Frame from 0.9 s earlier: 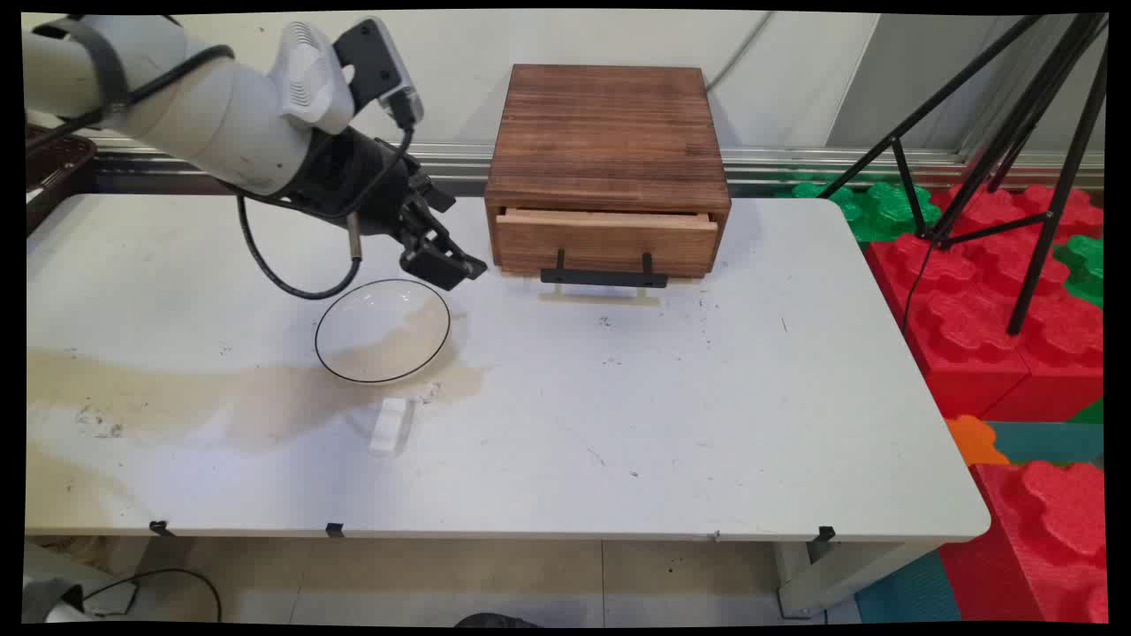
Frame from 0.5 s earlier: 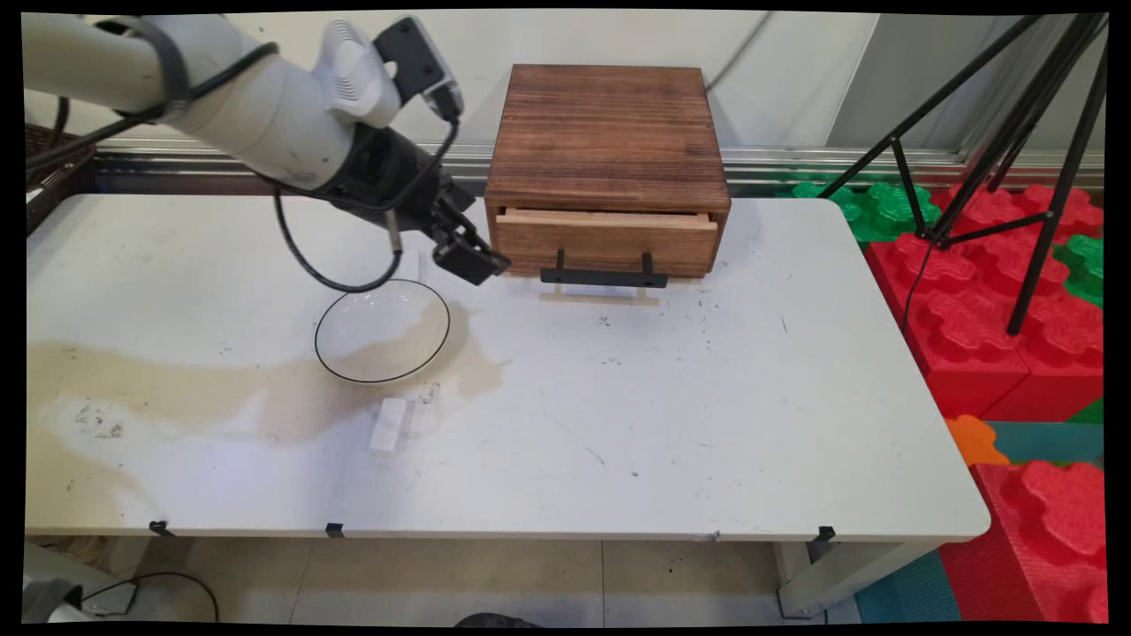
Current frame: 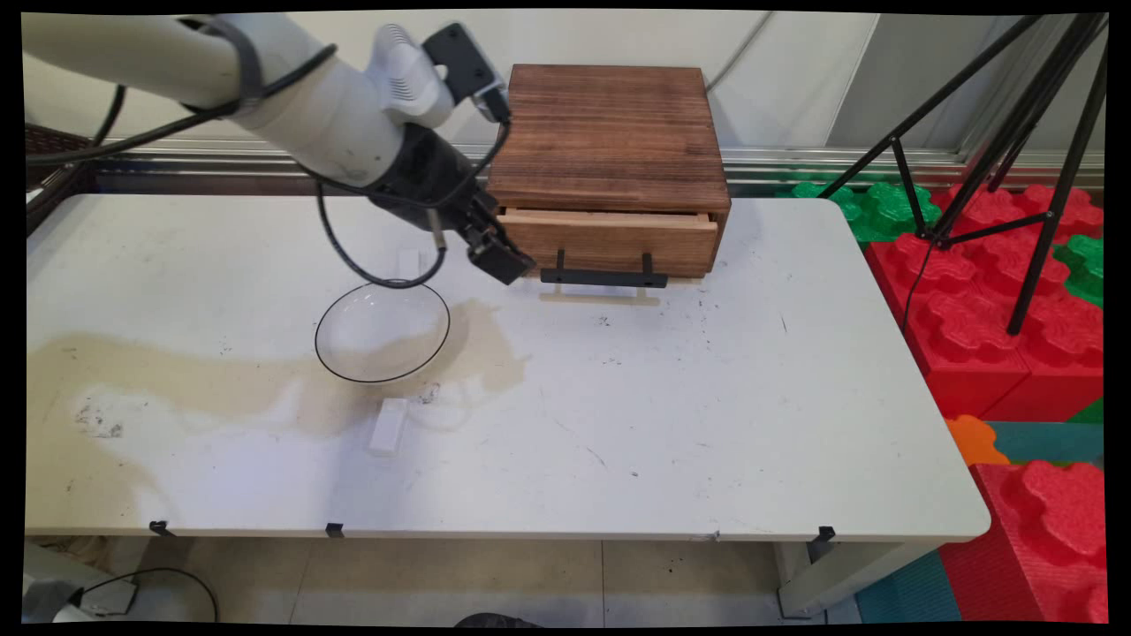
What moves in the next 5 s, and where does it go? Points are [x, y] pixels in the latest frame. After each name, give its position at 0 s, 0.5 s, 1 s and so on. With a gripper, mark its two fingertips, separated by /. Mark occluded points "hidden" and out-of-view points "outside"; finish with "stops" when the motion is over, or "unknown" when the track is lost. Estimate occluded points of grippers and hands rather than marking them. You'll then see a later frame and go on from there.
wooden drawer with black handle: [606, 205] [606, 205] [606, 205] [606, 205] [606, 205] [606, 205] [606, 206] [606, 213] [606, 224] [606, 237] [606, 252]
black robot gripper: [532, 265]/[500, 205] [553, 268]/[523, 212] [577, 280]/[552, 224] [594, 287]/[572, 233] [603, 297]/[584, 244] [608, 310]/[592, 257] [612, 325]/[598, 270] [618, 341]/[601, 282] [622, 357]/[604, 298] [624, 378]/[606, 316] [627, 403]/[608, 337]

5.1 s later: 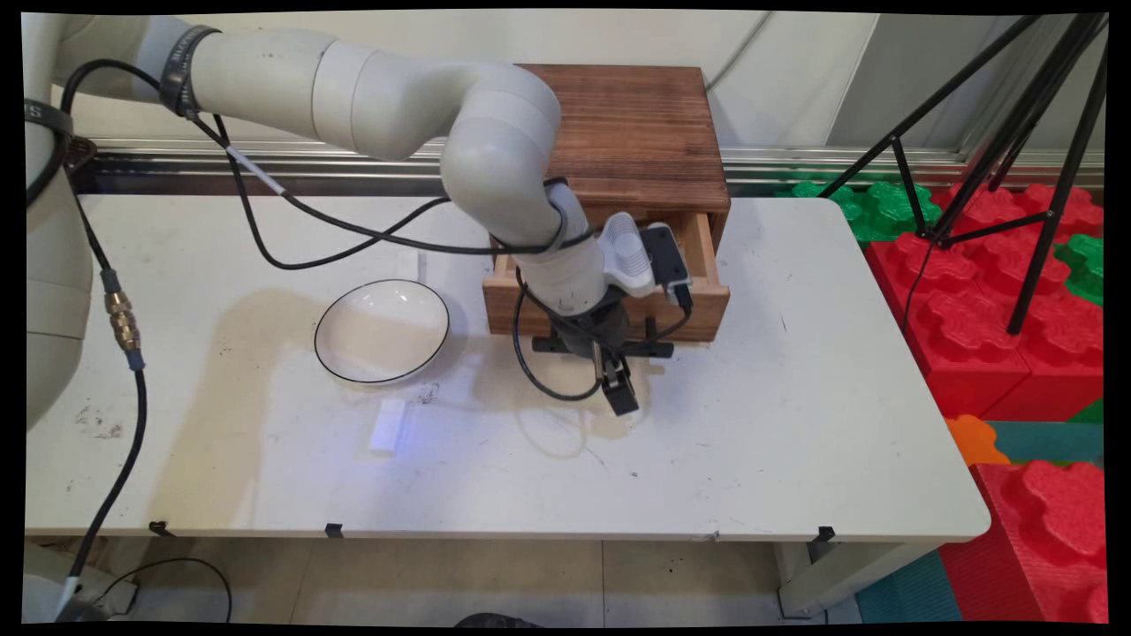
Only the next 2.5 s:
wooden drawer with black handle: [606, 256] [606, 271] [606, 284] [607, 298] [607, 311] [608, 322]
metal knife: hidden [599, 239] [599, 253] [600, 266] [600, 279] [601, 290]
white cutlery rest: hidden [636, 241] [638, 254] [639, 267] [639, 280] [640, 290]
black robot gripper: [627, 410]/[608, 343] [625, 434]/[608, 365] [624, 456]/[604, 383] [623, 479]/[603, 403] [621, 502]/[602, 422] [620, 521]/[601, 438]

